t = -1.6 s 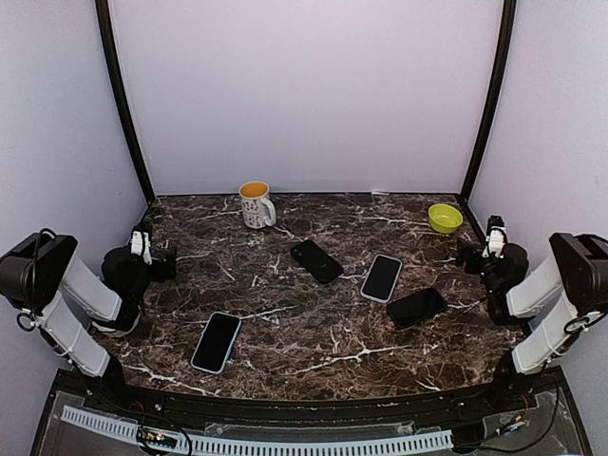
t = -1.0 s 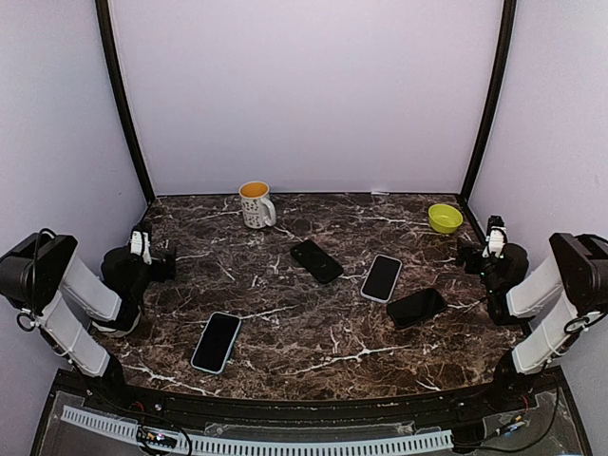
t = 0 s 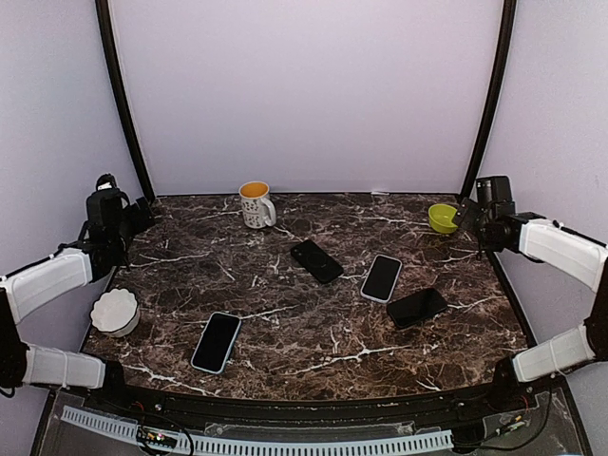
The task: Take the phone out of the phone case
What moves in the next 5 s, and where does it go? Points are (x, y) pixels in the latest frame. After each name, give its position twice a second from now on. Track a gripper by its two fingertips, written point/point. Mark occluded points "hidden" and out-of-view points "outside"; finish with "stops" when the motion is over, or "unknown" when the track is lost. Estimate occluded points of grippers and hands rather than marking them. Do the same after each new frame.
purple smartphone: (416, 307) (416, 307) (416, 307) (416, 307) (416, 307) (412, 303) (399, 291) (382, 279) (365, 271) (351, 264) (348, 267)
black phone case: (416, 307) (416, 307) (416, 307) (416, 307) (416, 307) (412, 303) (399, 291) (382, 279) (365, 271) (351, 264) (348, 267)
robot's left gripper: (113, 218)/(145, 204) (130, 218)/(163, 213) (140, 228)/(171, 227) (142, 229)/(173, 228) (144, 229)/(175, 229) (165, 231)/(192, 232) (213, 239)/(232, 240) (276, 253)/(287, 259) (313, 265)/(322, 278) (321, 265)/(329, 276) (328, 267)/(329, 268)
robot's right gripper: (463, 212)/(494, 232) (434, 271)/(461, 297) (419, 286)/(445, 311) (412, 292)/(437, 316) (414, 296)/(435, 316) (413, 287)/(434, 309) (396, 266)/(417, 290) (383, 259)/(404, 283) (366, 246)/(387, 273) (350, 243)/(370, 270) (343, 235)/(368, 270)

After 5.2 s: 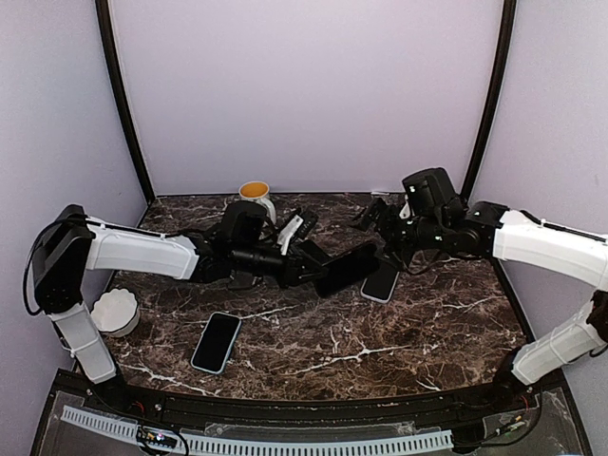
purple smartphone: (347, 269) (316, 234) (309, 247) (303, 261) (307, 274) (316, 279) (324, 282) (320, 282) (317, 295) (314, 308) (309, 312)
black phone case: (347, 269) (316, 234) (309, 247) (303, 261) (307, 274) (316, 279) (324, 282) (320, 282) (317, 295) (314, 308) (309, 312)
robot's left gripper: (323, 269)/(325, 270) (292, 234)/(294, 236) (277, 247)/(277, 250) (274, 260)/(274, 263) (279, 270)/(279, 273) (279, 264)/(277, 280) (261, 246)/(259, 286) (258, 266)/(252, 305) (257, 274)/(253, 303) (258, 289)/(251, 316) (263, 306)/(255, 330)
robot's right gripper: (351, 222)/(377, 252) (361, 217)/(394, 223) (353, 268)/(370, 247) (346, 284)/(354, 250) (333, 271)/(335, 256) (332, 277)/(332, 273) (345, 280)/(346, 276) (336, 274)/(338, 271) (338, 295)/(338, 290) (336, 310)/(336, 304) (332, 312)/(331, 307)

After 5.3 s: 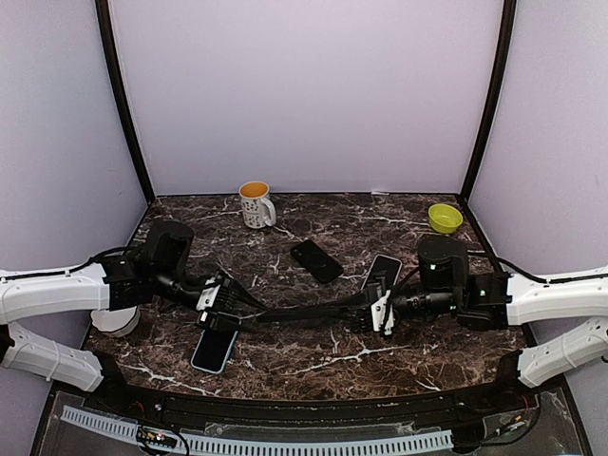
purple smartphone: (306, 313) (304, 314) (302, 315) (301, 319) (299, 326) (299, 330) (299, 337) (299, 342) (303, 348) (310, 342) (304, 267)
black phone case: (306, 313) (304, 314) (302, 315) (301, 319) (299, 326) (299, 330) (299, 337) (299, 342) (303, 348) (310, 342) (304, 267)
robot's left gripper: (265, 309)/(257, 332) (266, 313)/(260, 331) (265, 318)/(261, 329) (264, 323)/(260, 333) (264, 331)/(260, 340) (262, 337)/(258, 346) (261, 345)/(257, 353) (259, 350)/(254, 359) (259, 348)/(252, 360) (257, 308)/(251, 331) (230, 226)/(242, 254)
robot's right gripper: (329, 314)/(329, 309) (327, 315)/(326, 310) (325, 316)/(324, 311) (324, 321)/(323, 316) (322, 328)/(321, 323) (319, 333)/(317, 328) (318, 340)/(315, 336) (315, 347)/(312, 343) (313, 348)/(311, 344) (325, 351)/(323, 347) (324, 272)/(327, 267)

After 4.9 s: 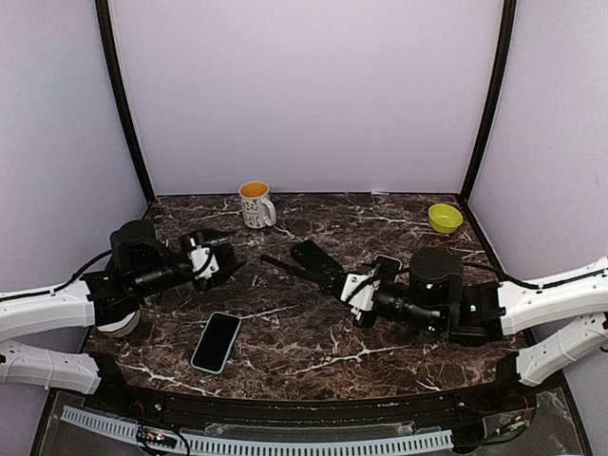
purple smartphone: (301, 272) (322, 235) (308, 273) (294, 296) (284, 301) (281, 302) (280, 303) (279, 304) (275, 311) (271, 316) (268, 314)
black phone case: (301, 272) (322, 235) (308, 273) (294, 295) (284, 300) (281, 302) (280, 302) (279, 303) (275, 309) (271, 314) (268, 313)
robot's left gripper: (235, 234)/(245, 262) (227, 225)/(234, 253) (230, 260)/(225, 292) (237, 286)/(227, 314) (240, 301)/(232, 321) (241, 305)/(233, 324) (242, 307)/(233, 327) (240, 313)/(235, 325) (238, 322)/(233, 332) (237, 329)/(233, 338) (236, 329)/(233, 338)
robot's right gripper: (321, 281)/(323, 276) (344, 245)/(347, 240) (342, 282)/(342, 276) (325, 294)/(324, 288) (322, 299)/(321, 292) (318, 301)/(317, 295) (316, 302)/(315, 296) (315, 303)/(314, 297) (314, 310)/(312, 304) (309, 314)/(307, 308) (307, 310)/(305, 304)

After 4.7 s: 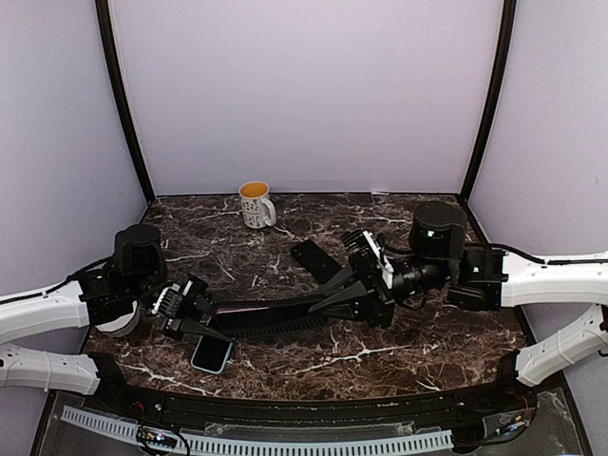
purple smartphone: (271, 316) (267, 313) (264, 325) (283, 325) (292, 317) (302, 308) (309, 301) (305, 300) (302, 302) (295, 302) (285, 299)
black phone case: (271, 314) (267, 312) (264, 324) (283, 324) (292, 316) (302, 307) (309, 300) (305, 299) (302, 301) (295, 301) (285, 297)
robot's left gripper: (238, 330)/(233, 339) (235, 329)/(231, 338) (234, 338)/(230, 346) (241, 317)/(231, 345) (239, 300)/(234, 326) (240, 300)/(235, 326) (242, 301)/(236, 327) (244, 303)/(238, 328) (245, 304)/(238, 331) (247, 300)/(242, 327) (248, 295)/(246, 312)
robot's right gripper: (309, 314)/(307, 309) (305, 307)/(303, 302) (299, 312)/(297, 308) (315, 313)/(313, 308) (349, 301)/(349, 295) (347, 297)/(347, 291) (335, 304)/(335, 298) (333, 304)/(332, 297) (330, 307)/(330, 300) (320, 310)/(320, 304) (318, 305)/(318, 299)

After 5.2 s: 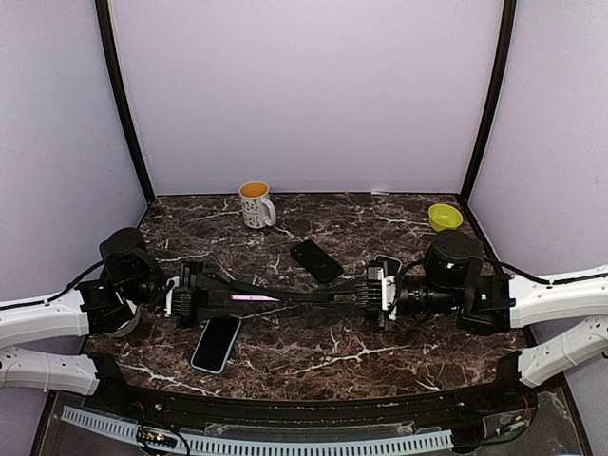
robot's left gripper: (248, 291)/(247, 308) (248, 292)/(247, 309) (248, 292)/(248, 296) (253, 298)/(253, 302) (266, 296)/(266, 300) (274, 291)/(274, 295) (267, 290)/(266, 294) (265, 291)/(265, 295) (264, 290)/(264, 294) stops
robot's right gripper: (314, 304)/(314, 297) (309, 306)/(309, 300) (307, 315)/(307, 286) (317, 322)/(322, 266) (317, 310)/(328, 262) (282, 310)/(294, 269) (252, 299)/(266, 264) (250, 292)/(261, 267) (254, 292)/(263, 270) (265, 294)/(271, 280) (274, 294)/(278, 283)

